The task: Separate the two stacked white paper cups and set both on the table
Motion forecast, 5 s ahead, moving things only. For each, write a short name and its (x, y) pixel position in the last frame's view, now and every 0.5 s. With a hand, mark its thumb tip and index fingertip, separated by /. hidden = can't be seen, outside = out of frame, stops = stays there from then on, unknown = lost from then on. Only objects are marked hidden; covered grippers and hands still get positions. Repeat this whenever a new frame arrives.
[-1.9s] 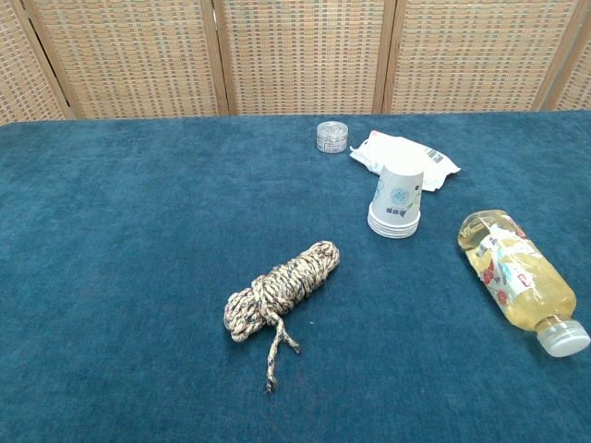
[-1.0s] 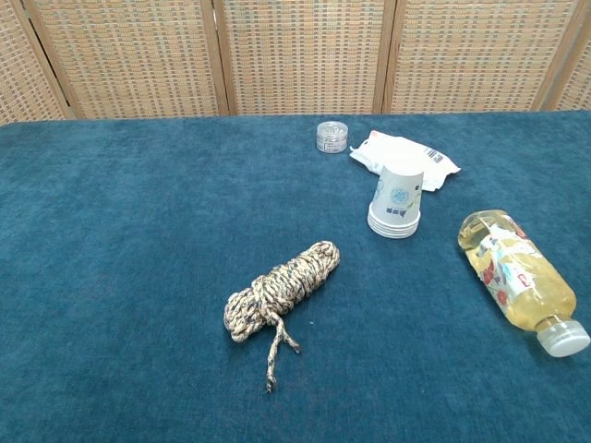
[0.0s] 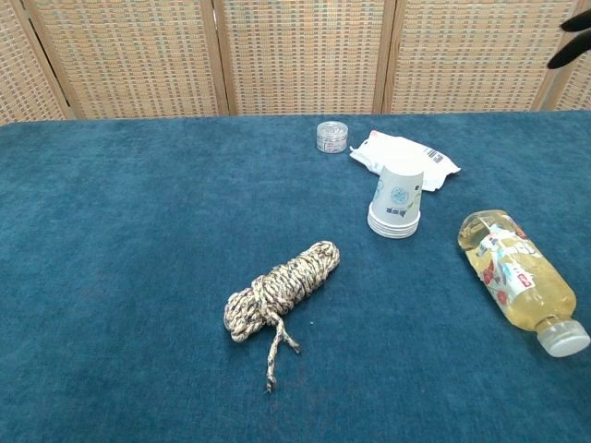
white paper cup with green print: (397, 193) (397, 193) (397, 193) (397, 193) (397, 193) (396, 187) (392, 160) (369, 85) (333, 48) (314, 38) (301, 34)
nested white paper cups with blue flower print: (395, 200) (395, 200) (395, 200) (395, 200) (395, 200) (393, 193) (388, 166) (362, 90) (323, 54) (304, 43) (291, 40)
right robot hand: (589, 155)/(549, 66) (438, 180)/(383, 102) (429, 184)/(386, 122) (431, 192)/(393, 139) (423, 200)/(389, 152) (415, 195)/(392, 149) (409, 169)/(398, 120) (390, 96)/(399, 35) (357, 51)/(384, 2) (335, 38)/(367, 0) (320, 33)/(354, 0)

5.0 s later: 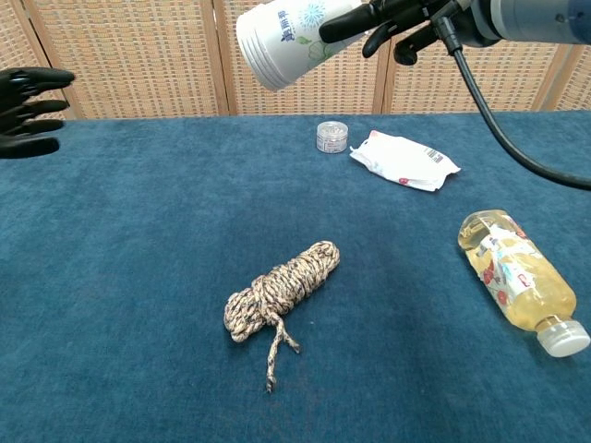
white paper cup with green print: (301, 34) (304, 39) (297, 50) (304, 59) (303, 59) (299, 49) (300, 53) stops
nested white paper cups with blue flower print: (291, 40) (294, 44) (287, 55) (294, 64) (293, 65) (288, 54) (290, 59) stops
left robot hand: (57, 144)/(73, 77) (120, 125)/(161, 75) (139, 128)/(171, 90) (177, 114)/(201, 86) (183, 111)/(201, 83) (190, 113)/(205, 84) (213, 108)/(224, 82) (230, 104)/(237, 85) (246, 104)/(252, 82) (258, 105)/(263, 81) (272, 101)/(275, 77)
right robot hand: (320, 33)/(354, 0) (324, 36)/(357, 0) (319, 47)/(351, 9) (326, 59)/(355, 19) (326, 59)/(355, 18) (324, 47)/(353, 8) (325, 53)/(354, 12) stops

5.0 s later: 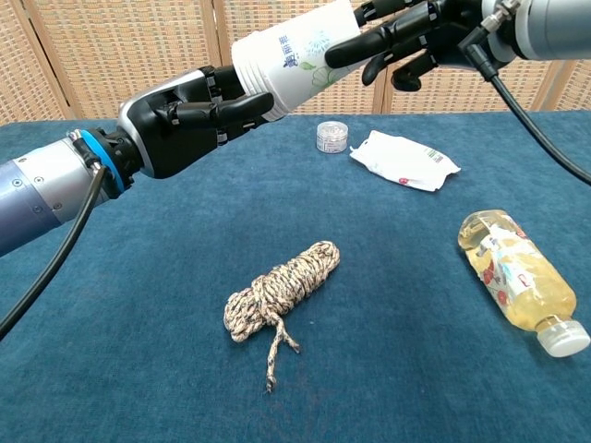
white paper cup with green print: (301, 56) (302, 60) (307, 56) (317, 50) (333, 44) (366, 47) (416, 75) (486, 115) (533, 152) (517, 209) (501, 200)
nested white paper cups with blue flower print: (290, 63) (291, 66) (290, 64) (279, 64) (256, 69) (227, 88) (187, 112) (131, 147) (68, 180) (186, 168) (290, 147)
left robot hand: (272, 101)/(275, 77) (277, 94)/(279, 72) (277, 90)/(278, 69) (262, 95)/(265, 71) (248, 96)/(248, 70) (218, 110)/(216, 80) (175, 134)/(173, 96) (121, 173)/(109, 131) (64, 209)/(54, 161) (47, 220)/(67, 122) (0, 217)/(7, 117)
right robot hand: (326, 57)/(355, 16) (327, 62)/(355, 19) (329, 61)/(357, 18) (338, 55)/(366, 12) (355, 48)/(384, 7) (387, 54)/(416, 14) (435, 83)/(459, 35) (504, 129)/(512, 74) (551, 170)/(548, 114) (569, 174)/(549, 84) outside

